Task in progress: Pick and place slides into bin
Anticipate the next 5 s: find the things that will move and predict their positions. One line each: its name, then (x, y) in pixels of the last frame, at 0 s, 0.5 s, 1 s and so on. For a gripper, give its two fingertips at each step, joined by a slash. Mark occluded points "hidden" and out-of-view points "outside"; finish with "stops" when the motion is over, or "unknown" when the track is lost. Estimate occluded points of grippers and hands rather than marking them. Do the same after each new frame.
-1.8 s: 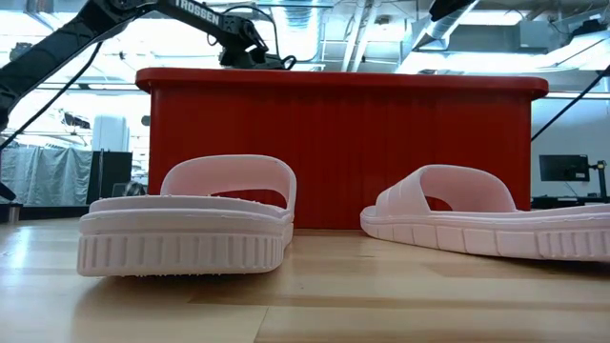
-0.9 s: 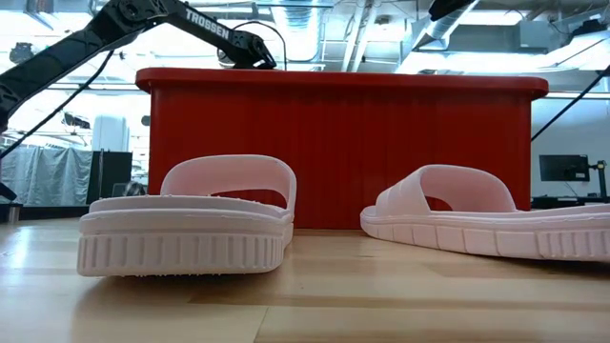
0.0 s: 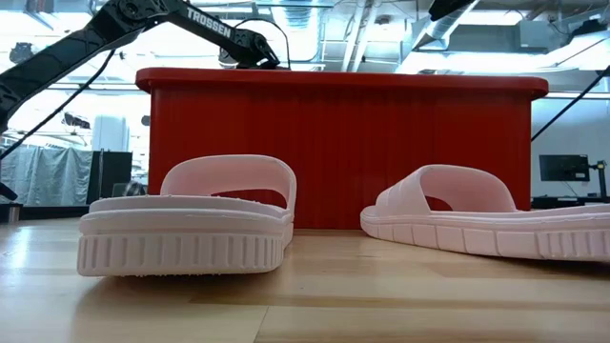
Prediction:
robot's left gripper: (278, 156)/(281, 152) (275, 158)/(278, 152) (270, 160)/(273, 157) (268, 160)/(271, 158) (288, 118)/(292, 110) (308, 7)/outside outside (241, 11)/outside outside outside (219, 12)/outside
robot's right gripper: (429, 21)/(431, 27) (429, 21)/(431, 27) (428, 21)/(430, 27) (427, 20)/(428, 26) (427, 20)/(429, 25) (433, 9)/(437, 17) outside/(453, 4) outside/(456, 3) outside/(458, 1) outside/(477, 18) (503, 3)/(496, 21)

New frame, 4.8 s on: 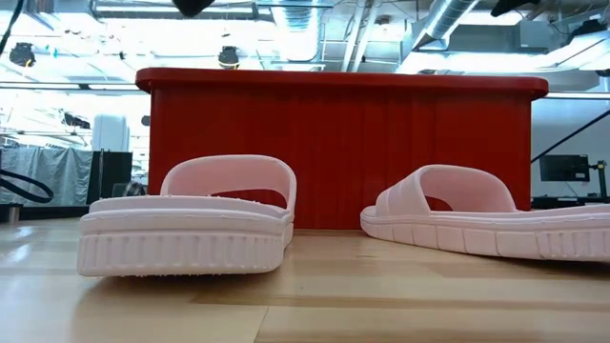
pink slide sandal: (193, 217) (193, 217) (193, 217) (193, 217) (193, 220) (193, 226) (193, 226) (193, 226) (195, 225) (223, 200) (287, 93)
robot's left gripper: outside (239, 18)/outside (230, 62)/(220, 17) (184, 36)/outside (170, 157)/(126, 117) (150, 260)/(86, 269) (179, 277)/(137, 304) (190, 290)/(162, 327) (186, 314)/(185, 316) (207, 194)/(207, 194) outside
robot's right gripper: (496, 5)/(491, 24) outside outside outside stops

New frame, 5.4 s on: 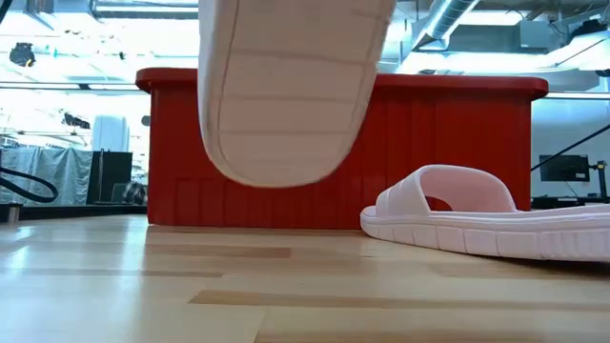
pink slide sandal: (297, 52) hidden hidden hidden hidden (332, 68) (335, 119) hidden hidden hidden hidden
robot's left gripper: outside outside outside outside outside outside (338, 69)/(338, 69) (350, 133)/(350, 133) (348, 144)/(348, 144) (342, 150)/(342, 150) (344, 160)/(343, 159)

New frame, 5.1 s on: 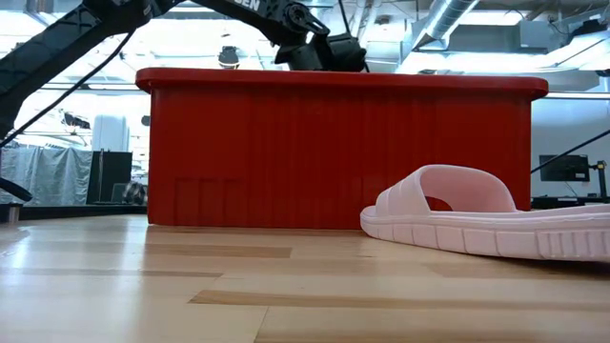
robot's left gripper: (343, 160)/(343, 159) (331, 130)/(330, 130) (313, 17)/(315, 13) outside outside outside outside outside outside outside outside
robot's right gripper: outside outside outside outside outside outside outside outside outside/(569, 155) outside/(600, 282) outside/(585, 290)

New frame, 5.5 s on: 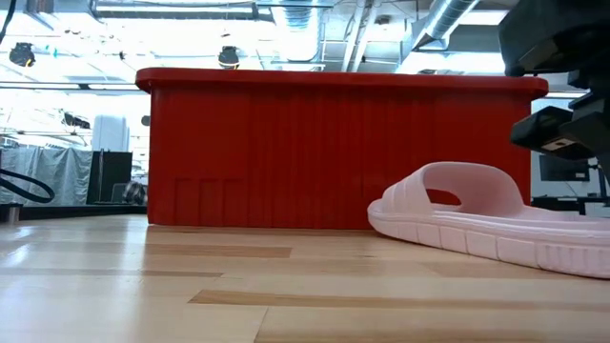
pink slide sandal: (494, 223) (496, 220) (494, 170) (441, 59) hidden hidden (375, 2) (379, 38) (389, 95) hidden hidden
robot's left gripper: outside outside outside outside outside outside outside (249, 10)/outside (259, 43)/(265, 39) (258, 59)/(264, 57) (257, 64)/(263, 63)
robot's right gripper: outside outside outside outside outside outside outside outside (403, 37)/(403, 37) (397, 104)/(397, 104) (396, 128)/(396, 128)

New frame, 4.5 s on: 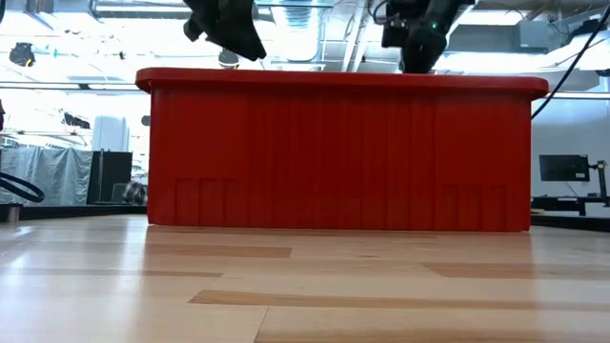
robot's left gripper: (258, 59)/(264, 57) (257, 64)/(263, 63) (257, 64)/(263, 63) (257, 64)/(263, 63) (257, 64)/(263, 63) (257, 64)/(263, 63) (257, 64)/(264, 63) (259, 65)/(265, 63) (259, 65)/(265, 63) (258, 55)/(264, 53) outside
robot's right gripper: (397, 104)/(397, 104) (396, 128)/(396, 128) (397, 147)/(397, 147) (399, 160)/(399, 160) (401, 166)/(401, 166) (400, 165)/(400, 165) (400, 165)/(399, 165) (400, 165)/(399, 165) (402, 165)/(398, 165) (394, 154)/(391, 153) (360, 27)/(362, 31)

